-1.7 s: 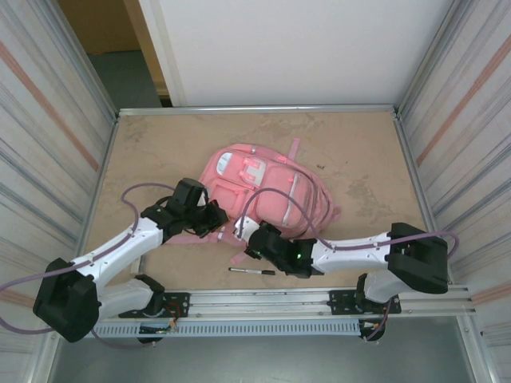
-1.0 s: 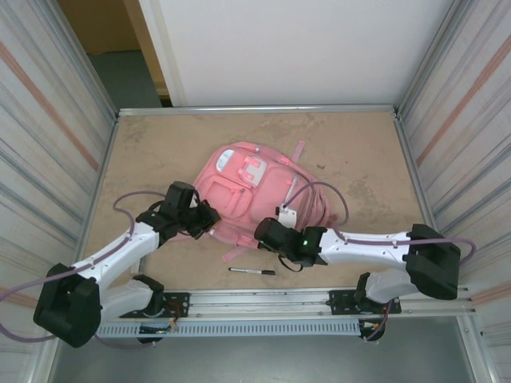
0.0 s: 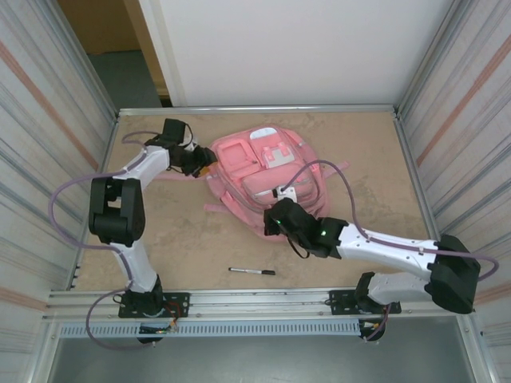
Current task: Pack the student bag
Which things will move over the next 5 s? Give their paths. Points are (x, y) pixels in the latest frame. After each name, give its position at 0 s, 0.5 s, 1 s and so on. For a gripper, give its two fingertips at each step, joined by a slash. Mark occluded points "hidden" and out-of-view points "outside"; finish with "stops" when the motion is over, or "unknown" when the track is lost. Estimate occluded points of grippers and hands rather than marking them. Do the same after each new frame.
pink backpack: (267, 180) (264, 180) (263, 181) (262, 178) (258, 170) (257, 168) (258, 167) (261, 167) stops
robot's left gripper: (210, 167)/(217, 161) (227, 203)/(238, 194) (244, 204)/(244, 204) (229, 195)/(229, 195) (206, 176)/(212, 169) (217, 199)/(227, 191) (220, 190)/(228, 183) (229, 185)/(229, 185) (239, 184)/(239, 184) (240, 182)/(240, 182) (231, 176)/(232, 176)
robot's right gripper: (265, 213)/(265, 213) (248, 212)/(248, 212) (248, 215)/(248, 215) (280, 210)/(280, 210) (264, 198)/(264, 198) (255, 211)/(262, 209) (248, 213)/(255, 211) (251, 216)/(262, 213) (261, 208)/(270, 205) (266, 206)/(269, 205) (271, 204)/(272, 204)

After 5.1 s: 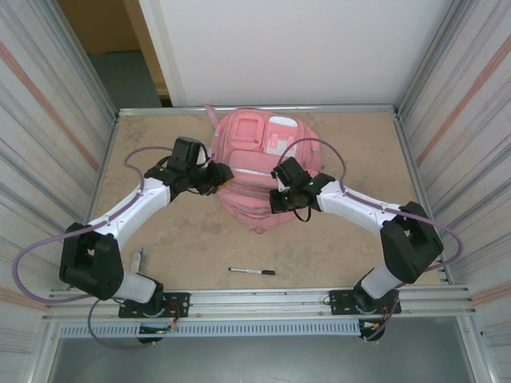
pink backpack: (264, 168) (262, 172) (260, 178) (254, 178) (245, 179) (244, 180) (244, 181) (244, 182) (243, 184) (242, 187) (241, 190)
robot's left gripper: (230, 180)/(235, 176) (238, 200)/(247, 192) (235, 195)/(235, 195) (217, 191)/(217, 191) (209, 191)/(209, 191) (209, 193)/(209, 193) (210, 195)/(210, 194) (211, 196)/(211, 195) (207, 195)/(208, 195) (207, 199)/(207, 199) (207, 207)/(208, 207)
robot's right gripper: (271, 205)/(271, 205) (257, 206)/(257, 206) (246, 212)/(246, 212) (262, 208)/(262, 208) (264, 217)/(270, 216) (245, 221)/(253, 215) (241, 225)/(246, 221) (238, 225)/(241, 223) (248, 219)/(248, 219) (277, 195)/(277, 195) (281, 188)/(289, 187)

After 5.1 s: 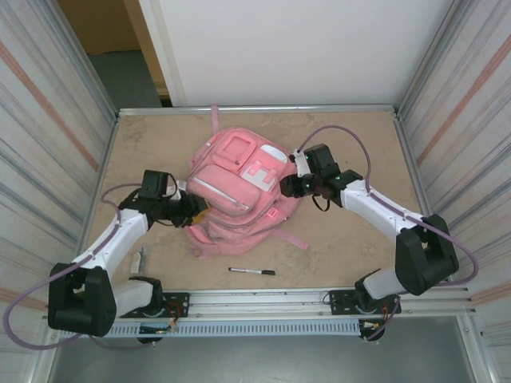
robot's left gripper: (206, 213)/(210, 208) (199, 217)/(206, 209) (205, 208)/(212, 200) (208, 202)/(208, 202) (209, 199)/(209, 199) (210, 199)/(210, 199) (211, 203)/(211, 203) (210, 214)/(215, 208) (217, 237)/(227, 234) (226, 232)/(238, 231) (232, 233)/(232, 233)
robot's right gripper: (280, 186)/(288, 184) (255, 211)/(264, 203) (248, 222)/(258, 208) (244, 226)/(251, 212) (246, 222)/(248, 218) (238, 225)/(238, 225) (229, 236)/(229, 236) (223, 238)/(231, 235) (245, 220)/(257, 212) (253, 216)/(266, 209) (255, 213)/(272, 206)

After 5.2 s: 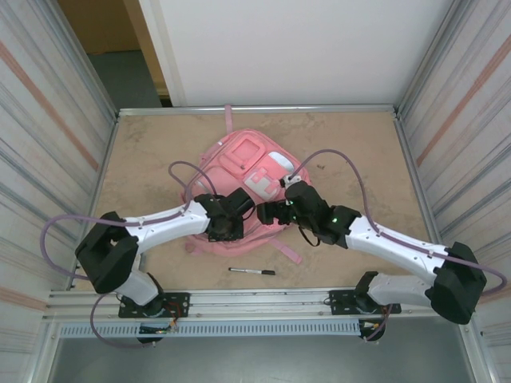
pink backpack: (247, 193) (249, 192) (254, 193) (259, 194) (264, 195) (270, 195) (274, 194) (271, 195) (267, 196) (261, 196) (260, 196)
robot's left gripper: (232, 233)/(232, 233) (241, 224)/(242, 224) (243, 224)/(243, 224) (222, 219)/(222, 219) (240, 217)/(241, 217) (264, 225)/(264, 225) (261, 213)/(261, 214) (262, 222)/(272, 224) (260, 231)/(272, 231) (258, 232)/(261, 231) (241, 223)/(242, 223)
robot's right gripper: (259, 208)/(285, 202) (258, 206)/(273, 215) (246, 215)/(251, 219) (259, 210)/(261, 211) (293, 188)/(303, 194) (279, 212)/(295, 227) (287, 215)/(287, 215) (286, 214)/(286, 214) (272, 217)/(273, 218) (267, 219)/(267, 219) (267, 214)/(267, 215)

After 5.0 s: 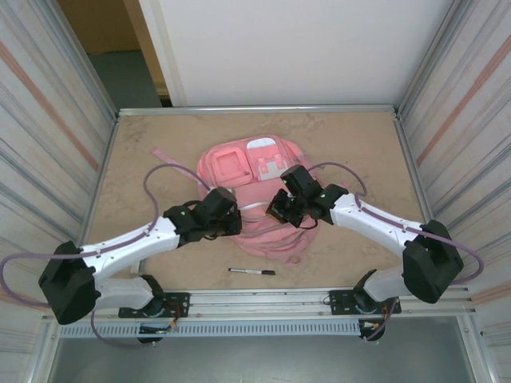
pink backpack: (259, 196) (257, 195) (256, 196) (255, 197) (255, 197) (255, 197) (255, 196) (254, 193) (254, 193) (253, 197) (249, 203)
white marker with black cap: (252, 271) (252, 271) (252, 271) (252, 271) (252, 271) (252, 271) (252, 271) (252, 271) (252, 271) hidden (242, 231)
robot's left gripper: (239, 221)/(239, 221) (229, 213)/(229, 213) (217, 211)/(222, 212) (209, 208)/(221, 211) (209, 203)/(227, 211) (230, 201)/(244, 218) (225, 189)/(242, 202) (229, 189)/(241, 198) (239, 193)/(241, 195) (230, 201)/(232, 202) (231, 199)/(233, 201)
robot's right gripper: (267, 214)/(267, 214) (261, 210)/(261, 210) (259, 212)/(259, 212) (260, 214)/(261, 215) (259, 210)/(264, 212) (254, 198)/(258, 200) (259, 212)/(274, 211) (254, 283)/(264, 265) (254, 277)/(256, 273) (236, 267)/(236, 266) (248, 239)/(249, 239)

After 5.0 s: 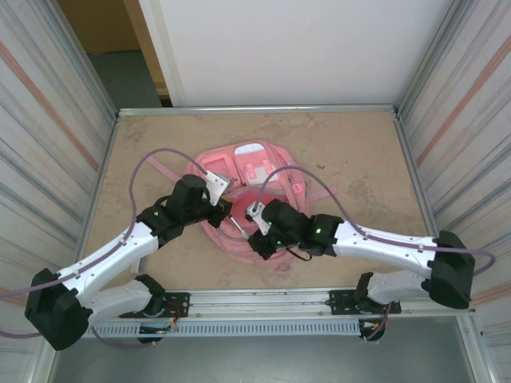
white marker with black cap: (242, 231) (245, 226) (251, 218) (255, 212) hidden hidden hidden hidden hidden hidden hidden
small white stapler: (138, 263) (138, 263) (138, 263) (138, 263) (138, 263) (138, 263) (138, 263) (139, 263) (141, 262) (146, 261) (149, 259)
robot's left gripper: (230, 200)/(232, 201) (235, 197)/(237, 199) (237, 198)/(238, 200) (239, 198)/(240, 200) (220, 190)/(233, 198) (142, 222)/(168, 207) (129, 267)/(149, 245) (129, 272)/(147, 249) (141, 272)/(156, 251) (158, 256)/(173, 234) (141, 261)/(156, 237)
robot's right gripper: (247, 242)/(248, 241) (251, 230)/(252, 229) (256, 225)/(256, 225) (260, 205)/(260, 205) (261, 207)/(261, 197) (265, 231)/(266, 214) (260, 234)/(261, 217) (259, 236)/(260, 219) (258, 236)/(259, 219) (259, 234)/(261, 217) (258, 240)/(259, 222)

